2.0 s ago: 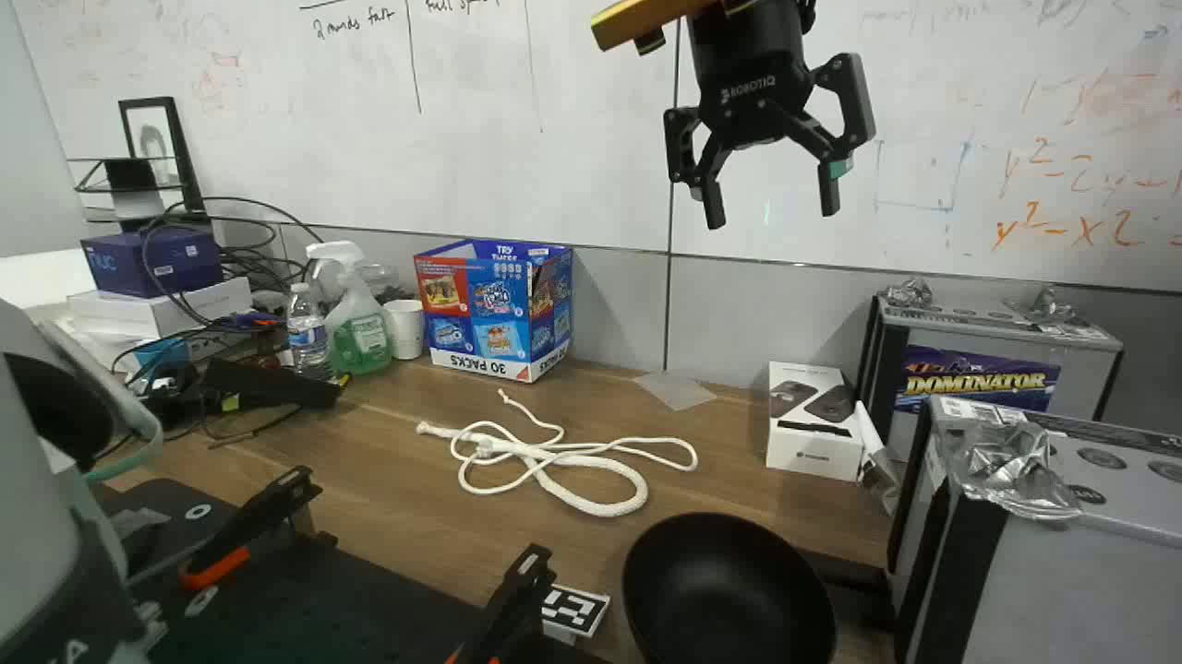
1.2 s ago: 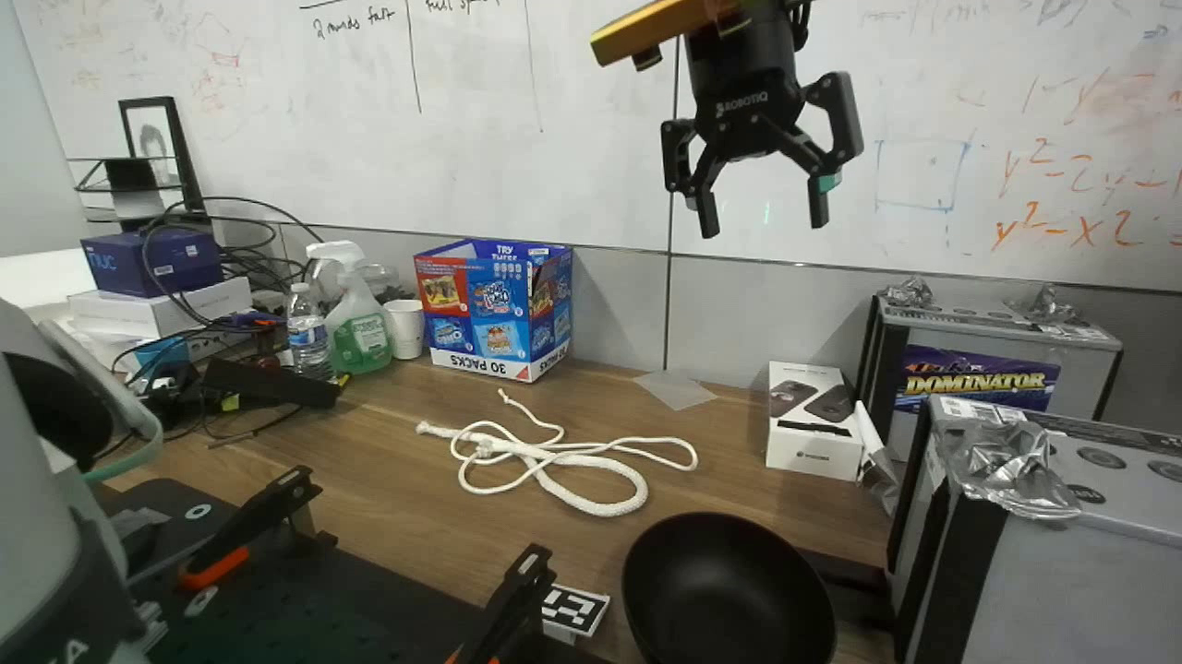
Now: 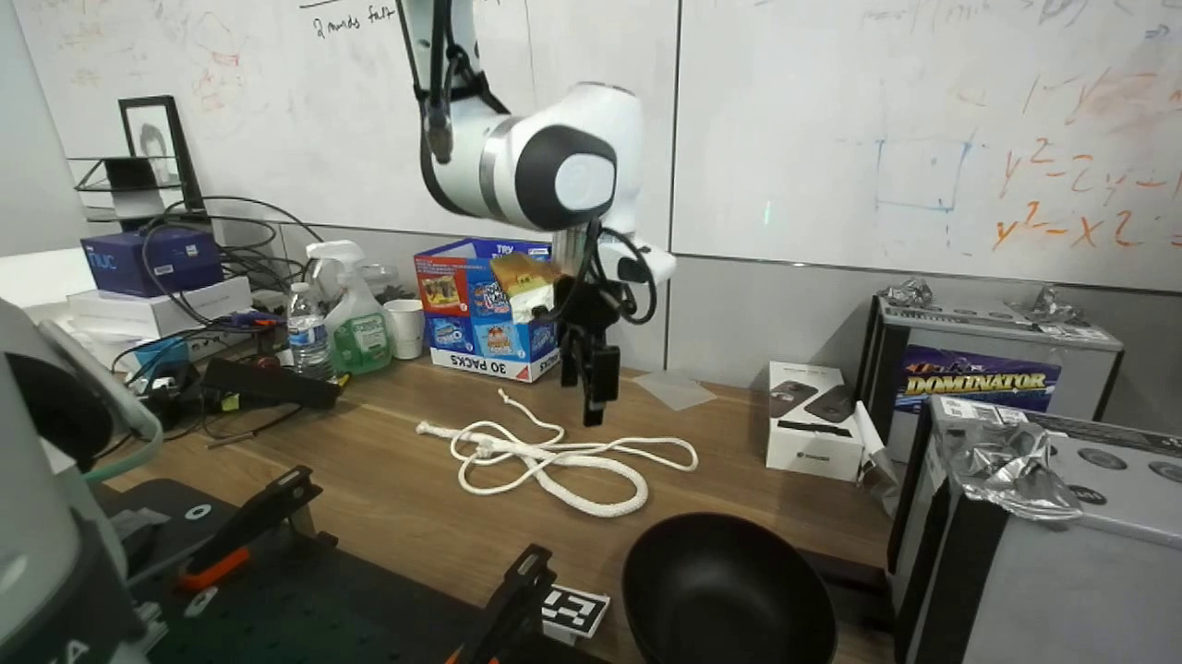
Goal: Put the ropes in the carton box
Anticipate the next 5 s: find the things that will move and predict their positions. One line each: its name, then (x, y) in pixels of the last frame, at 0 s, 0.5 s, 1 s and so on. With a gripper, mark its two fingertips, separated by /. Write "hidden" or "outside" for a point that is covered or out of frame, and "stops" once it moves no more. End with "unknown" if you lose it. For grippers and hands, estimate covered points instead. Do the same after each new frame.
thick white rope: (550, 467) (550, 467) (550, 467) (550, 467) (550, 467) (550, 467) (550, 467) (550, 467) (551, 463) (552, 454) (546, 386)
thin white rope: (560, 446) (560, 446) (560, 446) (560, 446) (560, 446) (560, 446) (560, 446) (561, 447) (562, 446) (565, 440) (556, 379)
gripper: (592, 419)/(568, 385) (565, 447)/(544, 413) (562, 456)/(541, 425) (568, 464)/(546, 433) (572, 471)/(551, 440) (580, 473)/(558, 442) (581, 477)/(558, 445) (581, 481)/(559, 449) (575, 469)/(564, 453) (576, 452)/(574, 449) (574, 335)/(572, 333)

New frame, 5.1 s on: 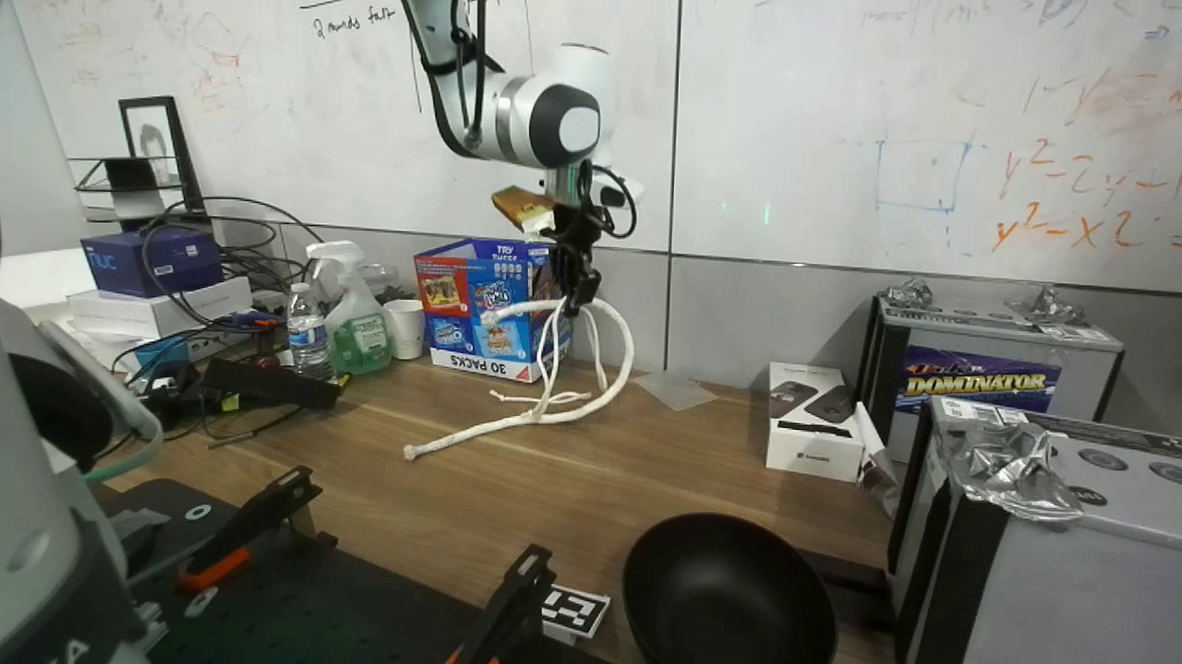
thick white rope: (545, 374) (545, 274) (520, 246) (496, 227) (515, 251) (533, 274) (549, 296) (553, 303) stops
thin white rope: (554, 369) (531, 284) (489, 263) (449, 249) (455, 269) (460, 290) (465, 309) stops
gripper: (572, 316)/(569, 314) (529, 178)/(527, 175) (465, 128)/(464, 125) (441, 149)/(440, 146) (467, 200)/(466, 198) (503, 224)/(502, 221) (512, 260)/(512, 257) (513, 274)/(512, 270) (527, 266)/(522, 251) (530, 228)/(523, 214) (534, 206)/(527, 195)

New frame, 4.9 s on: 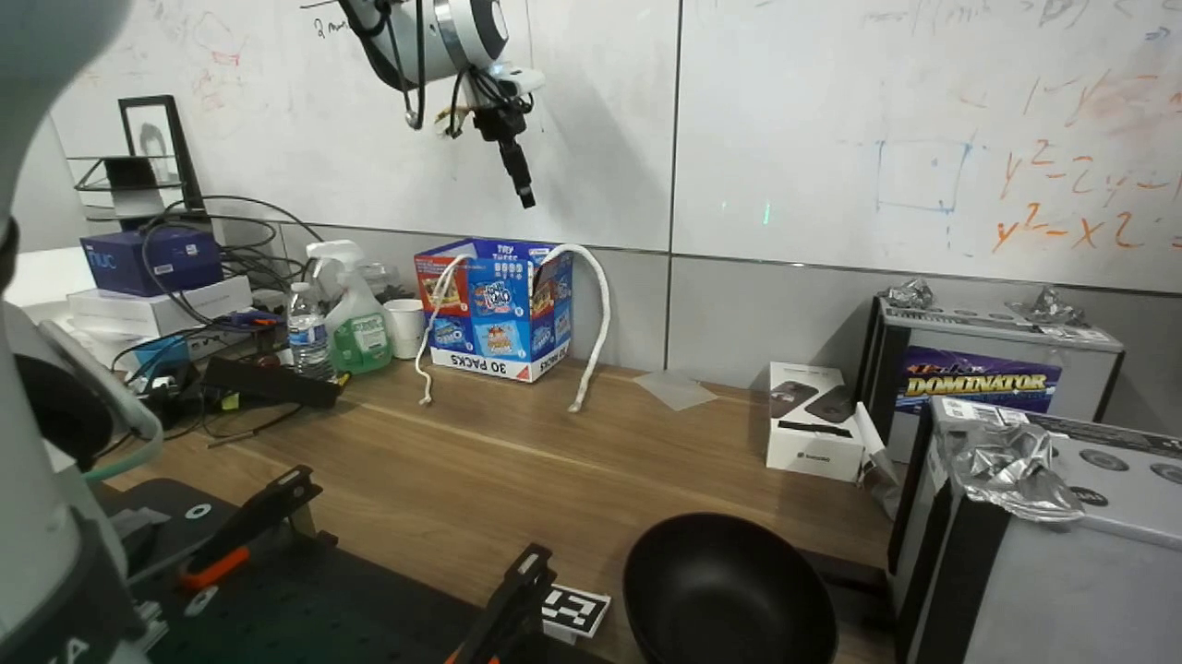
gripper: (531, 206)/(523, 195) (531, 226)/(524, 217) (466, 226)/(455, 217) (388, 273)/(368, 257) (387, 318)/(356, 295) (406, 321)/(375, 297) (435, 318)/(401, 297) (455, 316)/(419, 298) (460, 312)/(424, 296) (459, 314)/(436, 304) (454, 313)/(450, 312)

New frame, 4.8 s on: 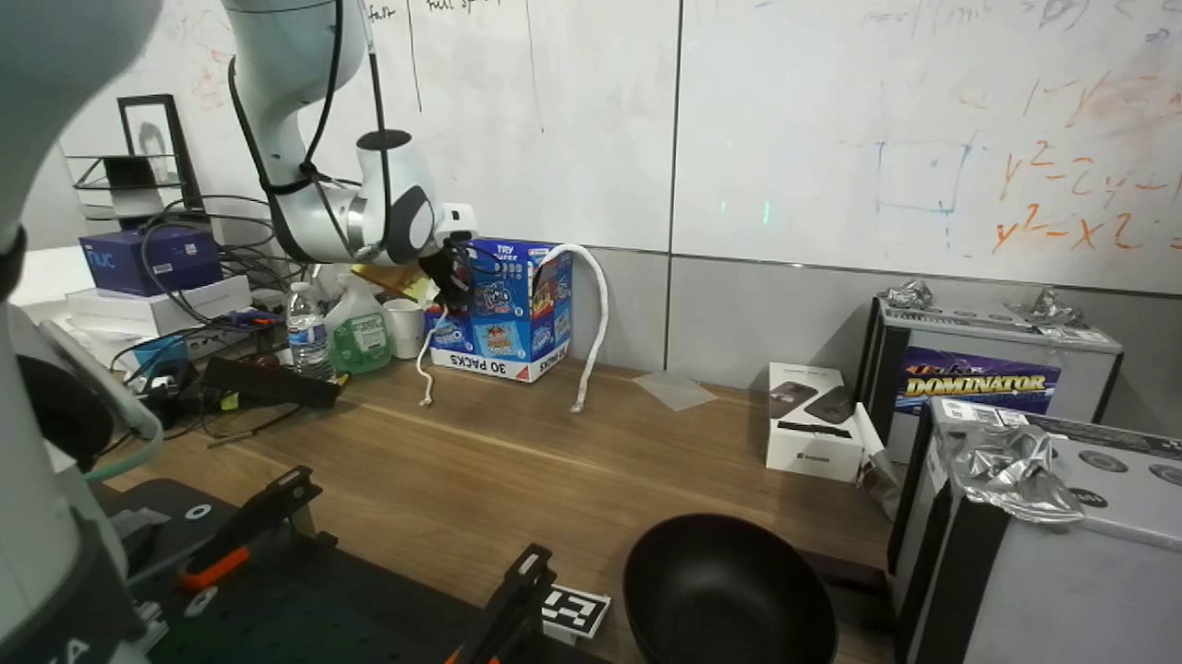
thick white rope: (560, 308) (555, 309) (550, 311) (541, 314) (529, 319) stops
thin white rope: (467, 319) (465, 311) (462, 303) (460, 295) (460, 279) (455, 247) (451, 228) (446, 213) (440, 227) (440, 254) (437, 277)
blue snack carton box: (495, 310) (483, 306) (471, 302) (457, 306) (437, 326) stops
gripper: (455, 313)/(446, 309) (466, 302)/(463, 301) (467, 244)/(464, 243) (478, 216)/(475, 215) (482, 195)/(480, 194) (483, 145)/(481, 143) (483, 83)/(482, 81) (447, 83)/(445, 82) (428, 111)/(426, 110) (443, 154)/(441, 153) (425, 189)/(423, 188)

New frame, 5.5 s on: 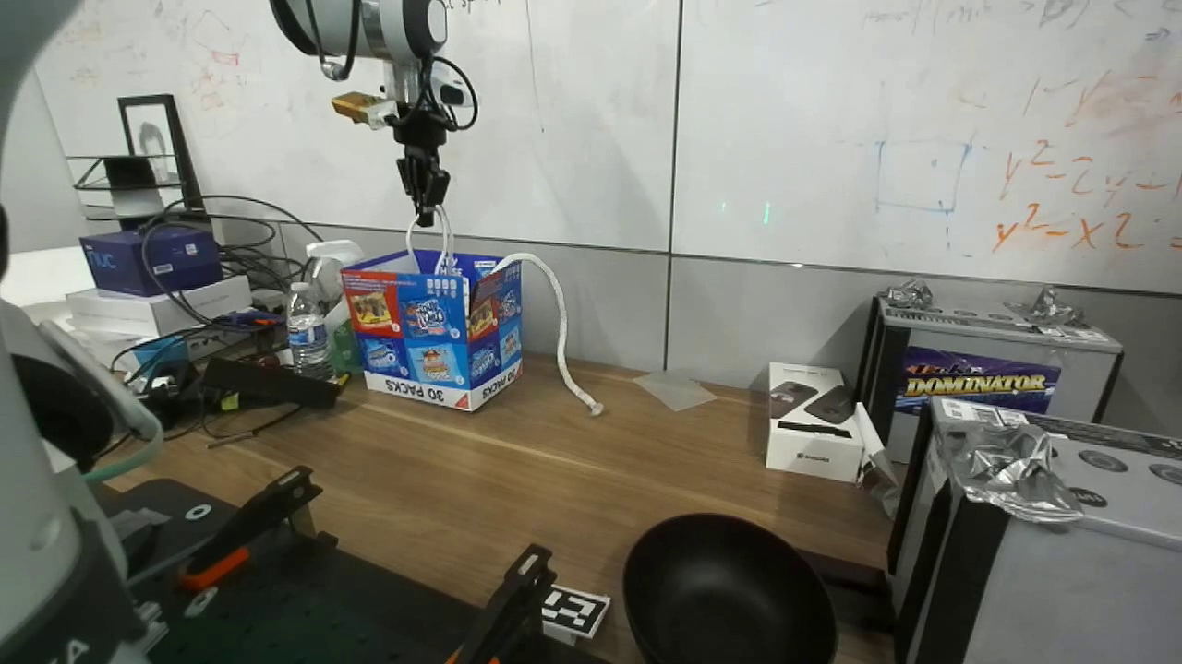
gripper: (429, 227)/(426, 225) (459, 248)/(441, 239) (501, 238)/(482, 224) (535, 261)/(528, 245) (544, 275)/(539, 259) (530, 265)/(522, 252) (530, 265)/(517, 255) (534, 273)/(519, 264) (536, 271)/(520, 263) (533, 273)/(526, 270) (531, 270)/(529, 269)

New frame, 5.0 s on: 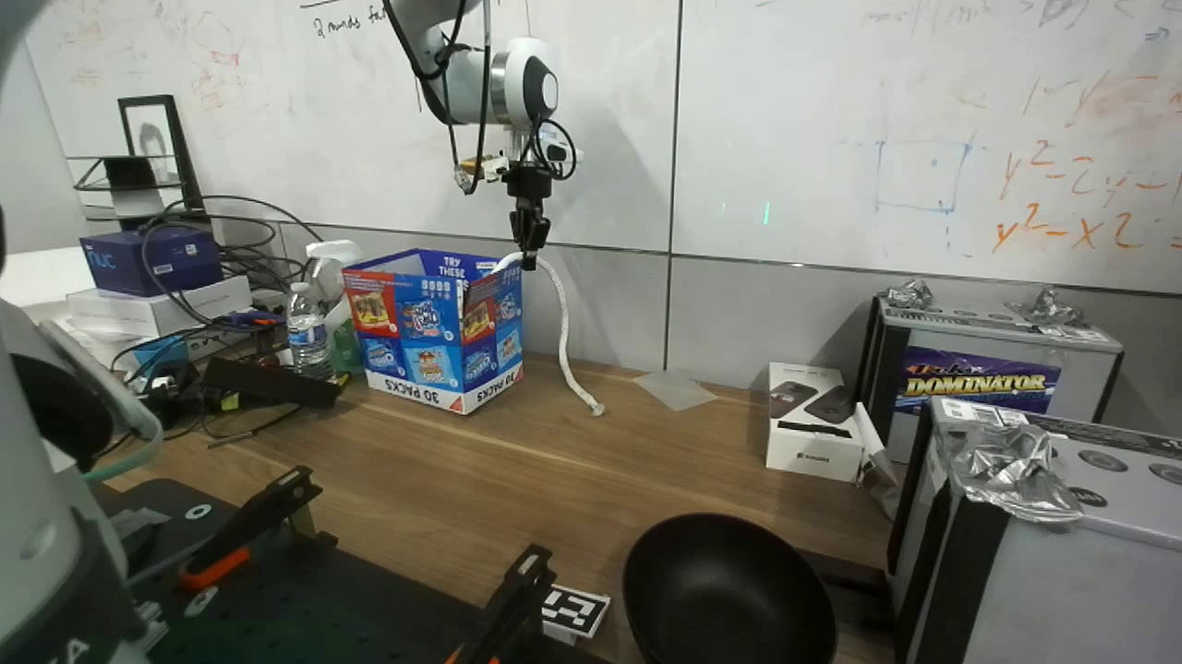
thick white rope: (528, 319) (518, 285) (475, 211) (444, 178) (423, 157) (408, 137) (396, 129) (399, 150) (409, 180) (410, 198) (412, 216)
gripper: (531, 270)/(529, 269) (520, 226)/(518, 225) (475, 141)/(473, 140) (419, 91)/(417, 91) (411, 97)/(409, 97) (388, 63)/(386, 63) (378, 42)/(375, 42) (394, 66)/(391, 66) (404, 107)/(402, 107) (407, 132)/(405, 132) (421, 151)/(419, 150)

